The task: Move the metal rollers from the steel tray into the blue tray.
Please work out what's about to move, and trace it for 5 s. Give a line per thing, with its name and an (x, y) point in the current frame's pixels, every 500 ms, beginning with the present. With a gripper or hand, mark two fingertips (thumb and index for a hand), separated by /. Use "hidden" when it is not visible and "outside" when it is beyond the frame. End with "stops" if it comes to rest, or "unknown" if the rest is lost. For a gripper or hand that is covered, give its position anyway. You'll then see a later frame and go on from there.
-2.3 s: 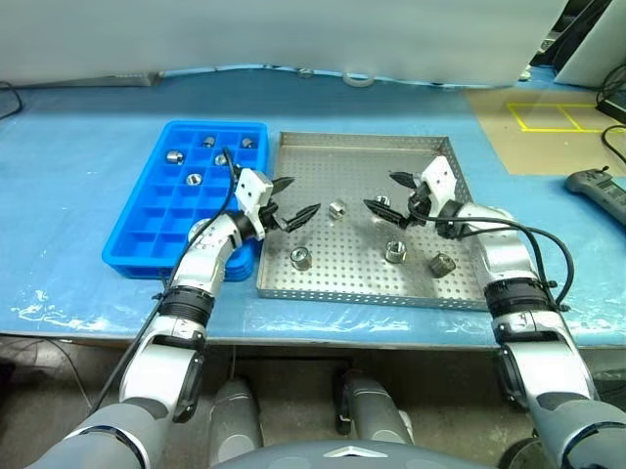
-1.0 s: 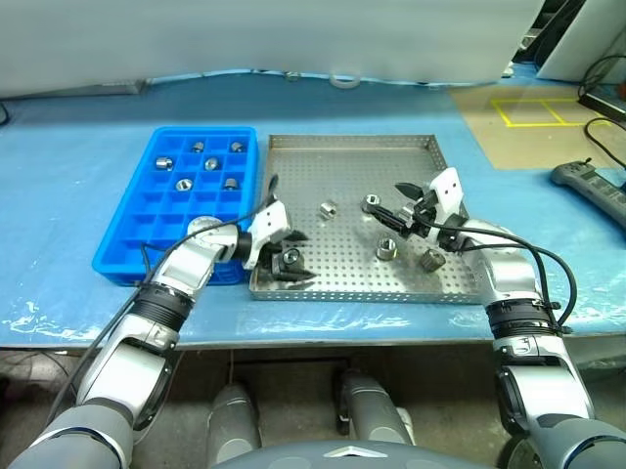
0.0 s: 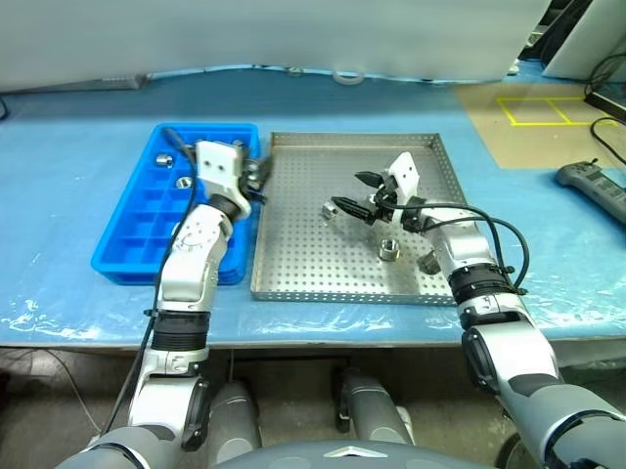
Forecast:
metal roller: (251, 169) (168, 163) (150, 173) (158, 187) (154, 201) (132, 212) hidden (193, 186) (193, 184) (193, 181) (173, 188)
metal roller: (330, 209) (343, 210) (346, 210) (343, 209) (333, 209) (312, 202) (228, 173) (156, 199) (157, 218) hidden hidden
metal roller: (374, 202) hidden hidden (387, 206) (378, 204) (359, 200) (369, 201) hidden hidden hidden hidden
metal roller: (389, 250) (401, 254) (403, 254) (400, 253) (392, 250) (376, 245) (385, 248) (408, 257) (418, 260) (418, 259) (403, 253)
dark metal roller: (429, 263) hidden hidden (443, 268) (437, 263) (422, 253) (429, 259) hidden hidden hidden hidden
left gripper: (246, 156)/(271, 156) (159, 151)/(180, 147) (140, 157)/(167, 151) (193, 156)/(226, 160) (284, 169)/(311, 187) (305, 193)/(322, 209) (223, 166)/(241, 171) (149, 195)/(169, 194) (148, 214)/(169, 213) (178, 185)/(213, 188) (241, 165)/(278, 178)
right gripper: (354, 174)/(331, 198) (351, 182)/(329, 206) (359, 185)/(335, 210) (373, 179)/(346, 201) (402, 170)/(371, 189) (415, 177)/(383, 193) (369, 171)/(342, 192) (333, 170)/(311, 194) (332, 175)/(311, 199) (344, 169)/(320, 191) (376, 169)/(348, 188)

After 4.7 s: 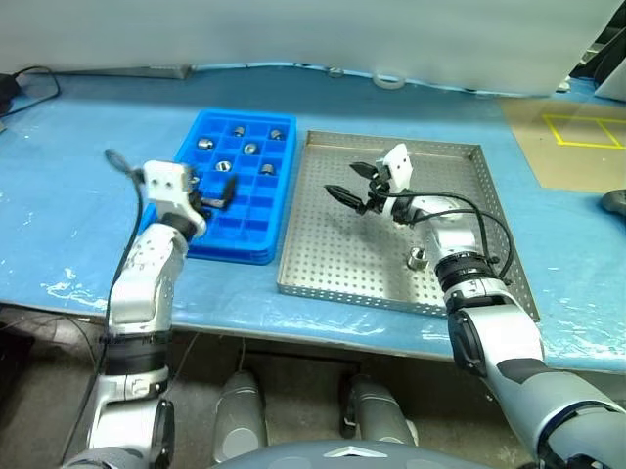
metal roller: (193, 180) (160, 193) (154, 196) (153, 196) (178, 185) (204, 176) (199, 176) (205, 174) (215, 171) (224, 169) (227, 168)
metal roller: hidden (136, 243) (138, 243) (137, 242) hidden (183, 218) (179, 219) (185, 216) (194, 212) (203, 209) (206, 208)
metal roller: hidden (372, 201) (372, 202) (355, 188) (274, 159) (229, 160) (233, 161) (236, 162) (238, 164) stops
metal roller: hidden (408, 209) hidden hidden (434, 220) (456, 230) (452, 229) (459, 231) (468, 236) (477, 241) (481, 242)
metal roller: (418, 259) (392, 249) (390, 247) (389, 247) hidden hidden hidden hidden hidden (452, 274) (451, 274)
dark metal roller: hidden (434, 258) (434, 260) hidden hidden (476, 284) (472, 283) (477, 287) (486, 292) (494, 298) (497, 299)
left gripper: (192, 170)/(236, 176) (274, 162)/(306, 180) (276, 170)/(305, 189) (237, 159)/(272, 174) (115, 176)/(163, 171) (73, 202)/(124, 188) (76, 215)/(126, 199) (67, 236)/(118, 216) (63, 250)/(112, 227) (58, 263)/(107, 239) (60, 266)/(108, 240)
right gripper: (348, 165)/(324, 186) (394, 172)/(364, 189) (378, 192)/(354, 208) (350, 180)/(333, 190) (268, 150)/(255, 162) (228, 152)/(214, 167) (234, 153)/(224, 171) (236, 154)/(227, 172) (238, 156)/(228, 172) stops

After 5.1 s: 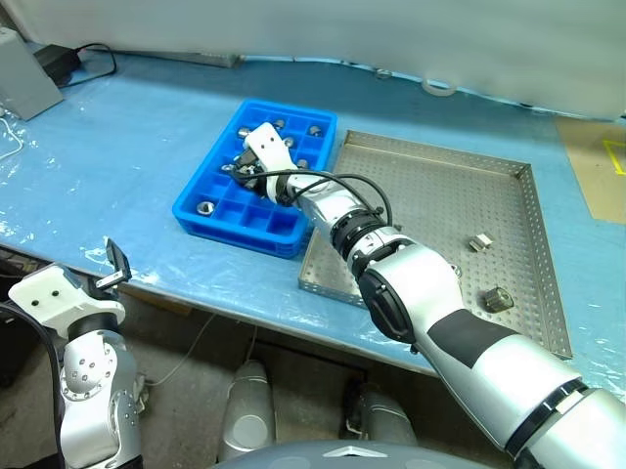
metal roller: (227, 168) (230, 167) (239, 165) (218, 172) (191, 180) (164, 188) (169, 188) (169, 189) hidden (215, 172) (214, 171)
metal roller: (205, 208) (207, 207) (216, 204) (197, 212) (172, 222) (146, 233) (151, 232) (150, 233) (157, 228) (193, 212) (193, 212)
metal roller: (242, 167) (242, 167) (244, 170) (227, 182) (204, 195) (182, 208) (187, 207) (187, 208) hidden (229, 193) (228, 193)
metal roller: (480, 242) (482, 243) (491, 248) (471, 238) (443, 225) (415, 211) (417, 213) (401, 199) (316, 151) (236, 164) (254, 162)
metal roller: (451, 274) (454, 275) (461, 279) (443, 271) (417, 259) (392, 247) (394, 247) (395, 249) (396, 250) hidden hidden
dark metal roller: (497, 299) (499, 301) (507, 307) (488, 294) (463, 277) (437, 260) (441, 260) (441, 261) (448, 269) (484, 291) (483, 291)
left gripper: (61, 265)/(109, 238) (59, 273)/(107, 246) (56, 278)/(105, 252) (122, 247)/(164, 234) (203, 209)/(239, 213) (284, 171)/(313, 191) (281, 177)/(310, 198) (266, 177)/(298, 196) (174, 175)/(219, 178) (84, 209)/(138, 200) (108, 213)/(160, 209)
right gripper: (241, 158)/(230, 173) (241, 158)/(230, 173) (241, 159)/(231, 175) (284, 156)/(270, 170) (338, 152)/(318, 165) (392, 149)/(367, 159) (421, 185)/(395, 200) (402, 188)/(379, 203) (314, 143)/(294, 155) (235, 155)/(218, 174) (244, 154)/(242, 171)

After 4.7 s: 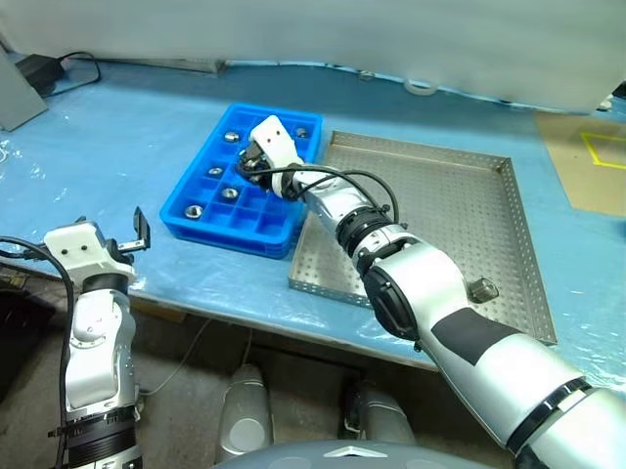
metal roller: (215, 172) (214, 171) (214, 171) (227, 168) (225, 168) (219, 169) (180, 183) (157, 193) (158, 193) (159, 192) (180, 183)
metal roller: (194, 211) (192, 212) (192, 211) (204, 207) (203, 207) (199, 209) (162, 226) (141, 237) (142, 238) (142, 237) (161, 227)
metal roller: (230, 193) (227, 193) (228, 193) (240, 190) (239, 190) (233, 191) (197, 204) (177, 212) (177, 213) (179, 212) (198, 204)
metal roller: (248, 160) (258, 164) (261, 165) (263, 164) (264, 169) (266, 175) (231, 185) (209, 191) (276, 198) (340, 239) hidden
metal roller: hidden hidden hidden (454, 275) hidden hidden (387, 246) (386, 246) (390, 243) (342, 218) (256, 193)
dark metal roller: (482, 290) (484, 291) (486, 292) (497, 300) hidden hidden (434, 258) (432, 256) (431, 256) (433, 259) (453, 271)
left gripper: (83, 217)/(137, 206) (124, 210)/(176, 210) (136, 215)/(188, 217) (137, 227)/(189, 228) (160, 215)/(208, 220) (189, 198)/(233, 206) (265, 181)/(298, 199) (310, 184)/(335, 208) (310, 192)/(333, 218) (266, 177)/(295, 194) (163, 181)/(204, 180)
right gripper: (245, 151)/(236, 169) (243, 156)/(246, 172) (243, 156)/(250, 174) (246, 154)/(252, 173) (265, 146)/(266, 164) (289, 137)/(283, 154) (374, 156)/(354, 172) (405, 194)/(385, 214) (389, 222)/(378, 240) (335, 208)/(327, 225) (251, 184)/(240, 203)
human hand: outside outside outside outside outside outside (215, 111)/(203, 115) (212, 164)/(203, 160) (269, 194)/(264, 185) (346, 170)/(342, 162) outside

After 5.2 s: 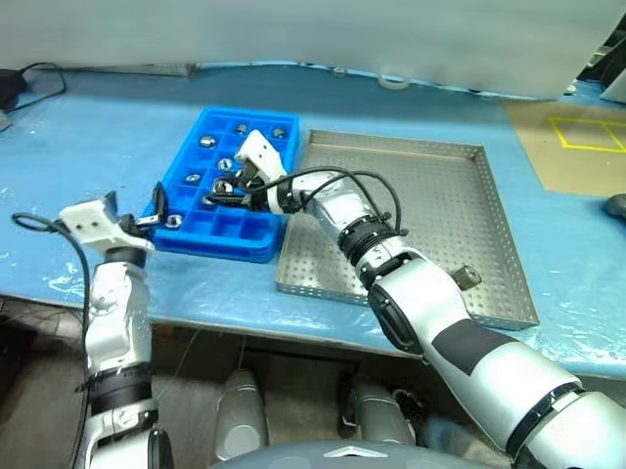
metal roller: (193, 179) (201, 175) (204, 174) (222, 169) (224, 168) (228, 167) (173, 185) (152, 196) (135, 206) (119, 215) (129, 205)
metal roller: (173, 221) (180, 217) (183, 215) (200, 208) (202, 208) (205, 206) (154, 230) (136, 242) (121, 255) (106, 267) (114, 256)
metal roller: (209, 199) (216, 197) (219, 195) (236, 191) (238, 191) (242, 190) (191, 206) (172, 215) (158, 226) (144, 233) (151, 225)
metal roller: hidden hidden hidden hidden hidden hidden (380, 280) (372, 274) (365, 269) (352, 252) (233, 144)
metal roller: (222, 187) (243, 177) (260, 171) (265, 168) (267, 165) (274, 177) (225, 187) (206, 193) (191, 200) (177, 206) (184, 199)
dark metal roller: (466, 278) (472, 281) (477, 284) (492, 294) (494, 296) (496, 295) (450, 267) (429, 254) (418, 247) (406, 241) (415, 248)
left gripper: (112, 191)/(159, 182) (94, 205)/(142, 193) (88, 218)/(138, 205) (71, 243)/(124, 225) (75, 244)/(128, 227) (122, 203)/(172, 196) (284, 202)/(309, 221) (351, 222)/(364, 252) (366, 242)/(374, 275) (360, 243)/(367, 260) (228, 135)/(251, 135)
right gripper: (219, 178)/(205, 198) (237, 167)/(230, 186) (246, 159)/(252, 178) (247, 154)/(254, 174) (250, 150)/(257, 172) (255, 146)/(246, 163) (398, 131)/(371, 140) (437, 143)/(409, 151) (444, 149)/(421, 157) (436, 153)/(415, 162) (362, 137)/(341, 150)

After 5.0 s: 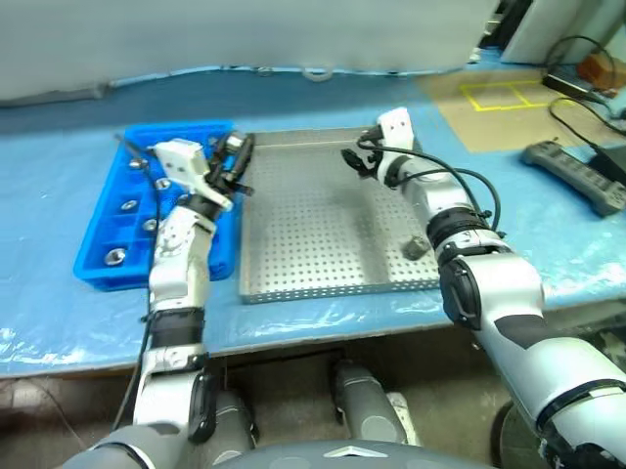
metal roller: (129, 205) (221, 172) (196, 177) (189, 179) (166, 188) (154, 195) (155, 195) (158, 195) hidden hidden (200, 177)
metal roller: (114, 256) (202, 213) hidden hidden (142, 239) (136, 243) (139, 243) (140, 243) (137, 243) hidden (179, 220)
metal roller: (151, 225) (237, 193) (212, 198) (208, 200) (186, 209) (174, 215) (177, 215) (179, 215) hidden hidden (217, 197)
metal roller: (233, 144) (176, 208) (216, 212) (225, 227) hidden (198, 241) (201, 242) (202, 242) (200, 242) (212, 237) (236, 228)
metal roller: (184, 199) (270, 178) (246, 181) (241, 182) (220, 188) (208, 192) (211, 193) (212, 193) (210, 192) (224, 187) (250, 180)
dark metal roller: (415, 248) (499, 290) hidden hidden (442, 262) (432, 257) (435, 257) (447, 251) (339, 197) (266, 174) (252, 182)
left gripper: (228, 135)/(251, 135) (170, 197)/(191, 198) (210, 204)/(232, 206) (207, 191)/(241, 192) (285, 175)/(312, 190) (323, 185)/(345, 208) (312, 192)/(335, 215) (308, 196)/(332, 218) (221, 167)/(253, 173) (138, 178)/(177, 171) (98, 200)/(140, 189)
right gripper: (362, 137)/(341, 150) (304, 151)/(285, 168) (323, 155)/(303, 172) (339, 153)/(321, 165) (407, 160)/(380, 172) (416, 209)/(391, 230) (420, 237)/(403, 262) (434, 244)/(426, 257) (328, 188)/(317, 198) (257, 166)/(245, 177) (242, 173)/(231, 188)

